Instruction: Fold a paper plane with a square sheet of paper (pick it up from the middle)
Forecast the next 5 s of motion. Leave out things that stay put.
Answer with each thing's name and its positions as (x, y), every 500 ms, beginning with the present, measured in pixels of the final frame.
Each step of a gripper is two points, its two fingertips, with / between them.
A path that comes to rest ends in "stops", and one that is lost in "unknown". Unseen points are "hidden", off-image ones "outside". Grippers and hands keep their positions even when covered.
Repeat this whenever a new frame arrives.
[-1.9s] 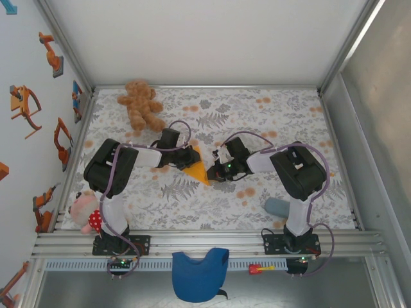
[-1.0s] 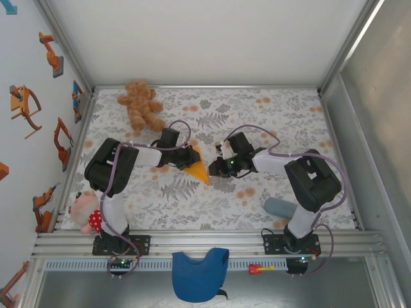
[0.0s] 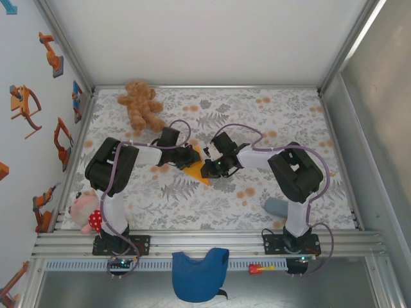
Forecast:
robot's left gripper: (201, 162)/(202, 161) (201, 162)/(201, 161) (201, 162)/(201, 161) (201, 162)/(201, 161) (201, 162)/(201, 161) (201, 161)/(201, 161) (198, 159)/(199, 159) (201, 169)/(202, 168) (192, 162)/(193, 162) (180, 154)/(180, 154) (167, 145)/(168, 144)
robot's right gripper: (201, 177)/(202, 177) (203, 178)/(203, 178) (204, 179)/(205, 179) (209, 184)/(209, 184) (210, 181)/(211, 181) (203, 176)/(203, 176) stops

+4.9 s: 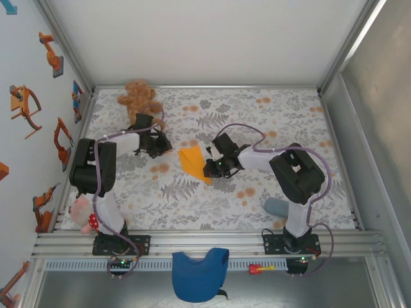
orange paper sheet: (194, 163) (194, 162) (194, 162) (194, 161) (188, 137) (187, 135) (187, 133) (189, 132) (189, 132) (182, 133) (175, 140)
robot's left gripper: (170, 150)/(172, 149) (164, 153)/(172, 148) (170, 161)/(178, 155) (172, 161)/(179, 154) (180, 148)/(187, 141) (189, 142)/(192, 139) (191, 142)/(193, 140) (192, 141)/(193, 140) (190, 143)/(191, 142) (184, 140)/(186, 140) (175, 150)/(177, 151)
robot's right gripper: (205, 175)/(205, 175) (201, 162)/(205, 162) (201, 161)/(205, 161) (199, 160)/(199, 160) (195, 138)/(195, 138) (194, 134)/(194, 134) (195, 132)/(195, 132) (196, 133)/(196, 133) (204, 134)/(207, 135) (227, 130)/(232, 131) (246, 137)/(251, 138)

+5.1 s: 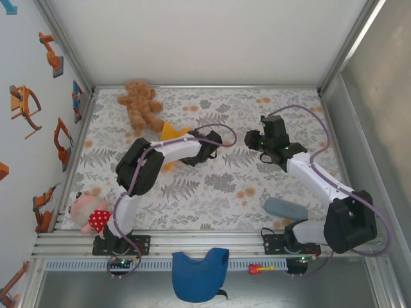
orange paper sheet: (173, 142) (182, 150) (182, 154) (184, 154) (186, 154) (187, 153) (190, 152) stops
robot's left gripper: (177, 153)/(178, 154) (179, 158)/(182, 160) (189, 161)/(197, 164) (194, 166)/(207, 168) (174, 158)/(186, 156) (174, 157)/(185, 154) (179, 159)/(184, 157) stops
robot's right gripper: (248, 137)/(253, 138) (249, 139)/(254, 140) (249, 139)/(253, 141) (247, 141)/(252, 143) (243, 143)/(247, 145) (241, 144)/(245, 146) (225, 150)/(229, 153) (203, 160)/(207, 163) (197, 157)/(200, 159) (201, 157)/(204, 160) (198, 159)/(200, 161)

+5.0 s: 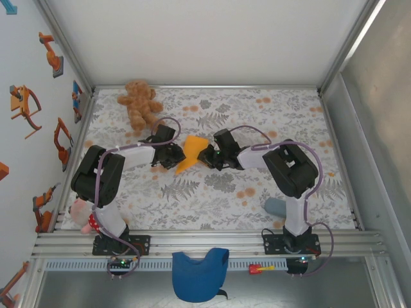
orange paper sheet: (192, 152) (194, 152) (204, 152) (209, 151) (211, 152) (211, 153) (212, 155) stops
robot's left gripper: (181, 161)/(184, 159) (181, 161)/(184, 159) (185, 161)/(195, 159) (195, 165)/(208, 170) (202, 161)/(210, 167) (203, 161)/(209, 166) (205, 164)/(208, 168) (207, 167)/(209, 169) stops
robot's right gripper: (198, 159)/(200, 161) (196, 156)/(196, 156) (206, 154)/(206, 154) (214, 157)/(214, 158) (212, 154)/(212, 154) (212, 156)/(212, 156) (212, 155)/(215, 158) (224, 149)/(228, 155) (228, 148)/(235, 154) (224, 155)/(232, 159) (219, 154)/(227, 158)

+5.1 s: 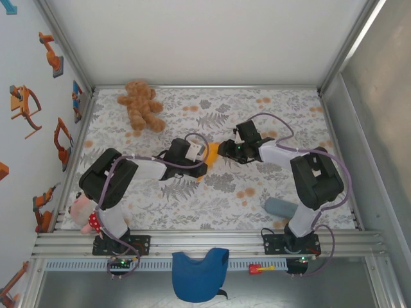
robot's right gripper: (219, 152)/(227, 156) (220, 147)/(228, 151) (212, 153)/(222, 156) (211, 156)/(220, 159) (208, 153)/(219, 157) (209, 154)/(220, 157) (209, 154)/(220, 157) (209, 154)/(220, 157) (212, 155)/(224, 159) (218, 156)/(231, 161) (216, 156)/(228, 159)

